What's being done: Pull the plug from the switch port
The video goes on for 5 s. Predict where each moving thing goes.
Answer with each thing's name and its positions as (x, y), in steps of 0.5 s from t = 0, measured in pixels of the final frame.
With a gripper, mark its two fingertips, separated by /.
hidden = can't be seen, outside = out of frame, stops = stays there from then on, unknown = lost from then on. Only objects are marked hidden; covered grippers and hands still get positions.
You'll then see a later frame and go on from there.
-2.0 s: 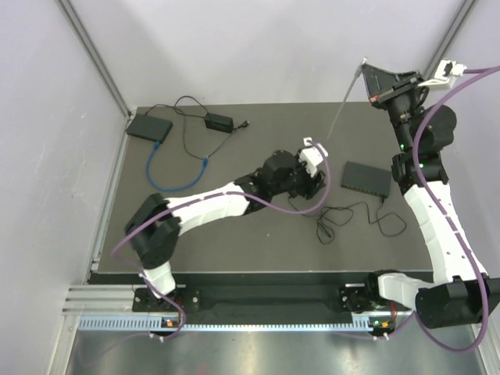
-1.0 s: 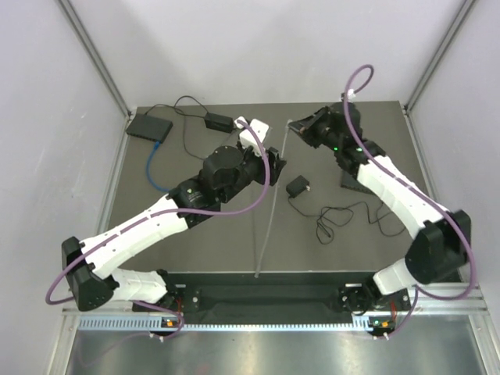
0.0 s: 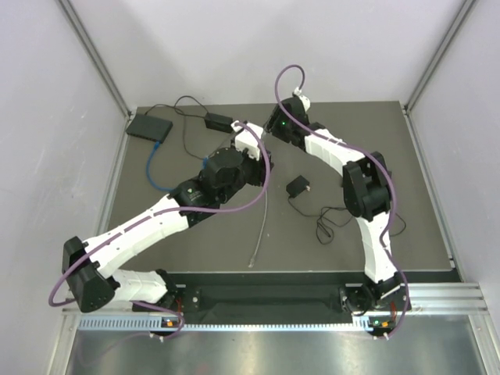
black network switch: (366, 179) (366, 179) (366, 179) (363, 177) (350, 168) stops
robot's left gripper: (256, 156)/(272, 163) (277, 159)/(291, 165) (311, 168)/(323, 175) (323, 170)/(335, 177) (325, 169)/(336, 177) (335, 165)/(345, 173) (342, 159)/(352, 168) (344, 165)/(354, 172) (347, 166)/(357, 173) (349, 169)/(358, 174) (347, 172)/(356, 179)
robot's right gripper: (266, 127)/(276, 133) (347, 134)/(356, 140) (391, 179)/(402, 191) (384, 184)/(392, 194) (363, 174)/(370, 180) (356, 184)/(360, 187) (359, 185)/(363, 188) (362, 186)/(366, 188) (361, 187)/(364, 189) (360, 189)/(360, 189) (365, 192)/(365, 192)

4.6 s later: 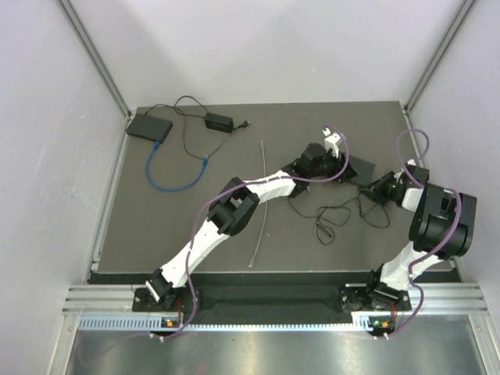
black wall adapter with thin cord: (328, 208) (328, 207) (328, 207) (328, 207) (328, 207) (328, 207) (328, 208) (324, 210) (322, 210) (321, 210) (315, 207)
robot's left gripper: (349, 169)/(358, 174) (346, 174)/(355, 183) (346, 175)/(352, 190) (354, 174)/(355, 181) (348, 176)/(349, 184) (349, 176)/(351, 186) (358, 182)/(358, 191) (355, 180)/(356, 189) (353, 178)/(354, 188) (324, 158)/(329, 170) (264, 117)/(276, 122)
robot's right gripper: (361, 190)/(361, 190) (365, 191)/(365, 192) (357, 190)/(357, 190) (360, 182)/(360, 182) (355, 191)/(355, 191) (355, 192)/(355, 192) (363, 198)/(363, 198) (357, 199)/(357, 199) (360, 210)/(360, 210) (360, 201)/(360, 201) (309, 184)/(309, 184)

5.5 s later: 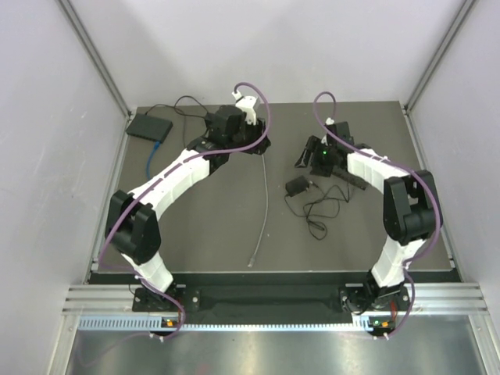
blue ethernet cable: (173, 173) (173, 173) (173, 173) (173, 173) (173, 173) (173, 173) (173, 174) (172, 175) (199, 185) (242, 207) (240, 195)
black network switch: (149, 128) (149, 128) (149, 128) (149, 128) (149, 128) (149, 128) (149, 128) (149, 128) (154, 139) (177, 159) (179, 159)
robot's left gripper: (257, 140)/(269, 143) (262, 145)/(273, 147) (247, 159)/(258, 160) (225, 167)/(238, 168) (215, 173)/(228, 171) (167, 171)/(177, 165) (147, 191)/(156, 184) (153, 189)/(153, 189) (181, 194)/(181, 194) (227, 212)/(227, 212) (223, 201)/(243, 195)
robot's right gripper: (297, 166)/(310, 171) (359, 164)/(359, 165) (347, 179)/(347, 179) (358, 177)/(358, 177) (332, 156)/(336, 158) (295, 157)/(300, 158) (288, 162)/(293, 162) (286, 162)/(291, 162) (286, 163)/(291, 163) (287, 163)/(292, 163) (281, 166)/(288, 166)

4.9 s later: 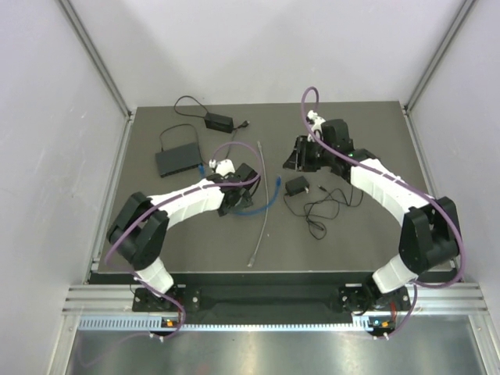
blue ethernet cable: (241, 198) (238, 184) (238, 184) (238, 184) (238, 185) (238, 185) (236, 187) (252, 199) stops
black network switch: (179, 159) (179, 159) (179, 159) (179, 159) (179, 159) (177, 159) (178, 162) (193, 179) stops
robot's left gripper: (225, 210)/(243, 203) (199, 167)/(207, 163) (185, 159)/(187, 158) (183, 162)/(185, 161) (185, 163)/(186, 162) (183, 162)/(185, 161) (183, 163)/(185, 161) (193, 167)/(195, 166) (201, 177)/(202, 176) stops
robot's right gripper: (284, 166)/(290, 166) (257, 156)/(265, 157) (226, 155)/(233, 157) (208, 165)/(214, 166) (203, 176)/(207, 177) (198, 178)/(202, 178) (201, 182)/(201, 182) (221, 199)/(222, 199) (222, 186)/(226, 187) (218, 187)/(222, 189) (216, 188)/(219, 190)

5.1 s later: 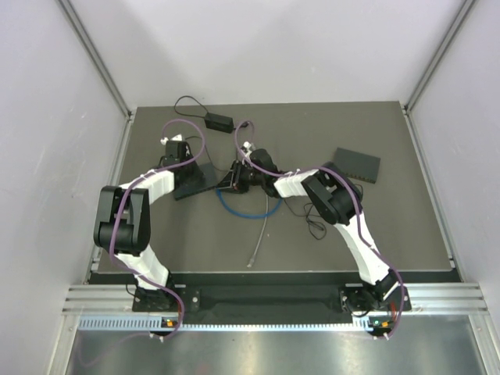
blue ethernet cable: (252, 202) (252, 202) (252, 203) (255, 204) (261, 209) (268, 217) (262, 226) (249, 208) (250, 189) stops
robot's left gripper: (201, 176)/(203, 176) (201, 176)/(203, 176) (201, 176)/(203, 175) (206, 176)/(208, 176) (207, 176)/(208, 175) (201, 175)/(207, 173) (199, 178)/(204, 175) (197, 178)/(204, 175) (191, 186)/(199, 183) (173, 179)/(173, 179) (171, 170)/(171, 170)
robot's right gripper: (216, 188)/(219, 190) (216, 188)/(218, 189) (217, 188)/(217, 188) (224, 189)/(224, 189) (224, 195)/(224, 195) (241, 162)/(241, 162) (250, 153)/(250, 153) (260, 142)/(260, 142) (251, 145)/(266, 146) (242, 150)/(244, 150) (225, 187)/(225, 187)

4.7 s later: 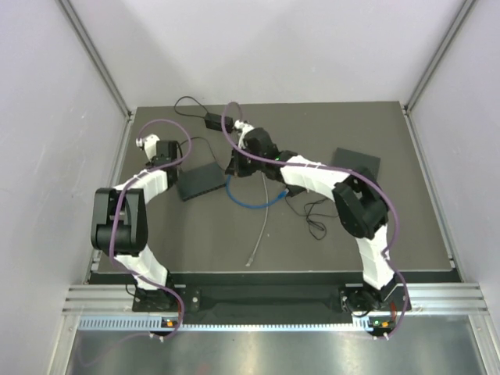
robot's left gripper: (166, 175)/(166, 175) (175, 167)/(175, 167) (177, 176)/(177, 176) (197, 198)/(197, 198) (183, 200)/(192, 193) (183, 214)/(193, 199) (187, 205)/(189, 193) (188, 201)/(187, 192) (190, 196)/(190, 194) stops
robot's right gripper: (227, 172)/(227, 172) (223, 190)/(223, 190) (214, 186)/(214, 186) (218, 175)/(218, 175) (221, 178)/(231, 173) (208, 183)/(218, 176) (202, 180)/(211, 173) (204, 181)/(213, 175) (202, 183)/(210, 176) (193, 192)/(194, 190) (195, 193)/(195, 193)

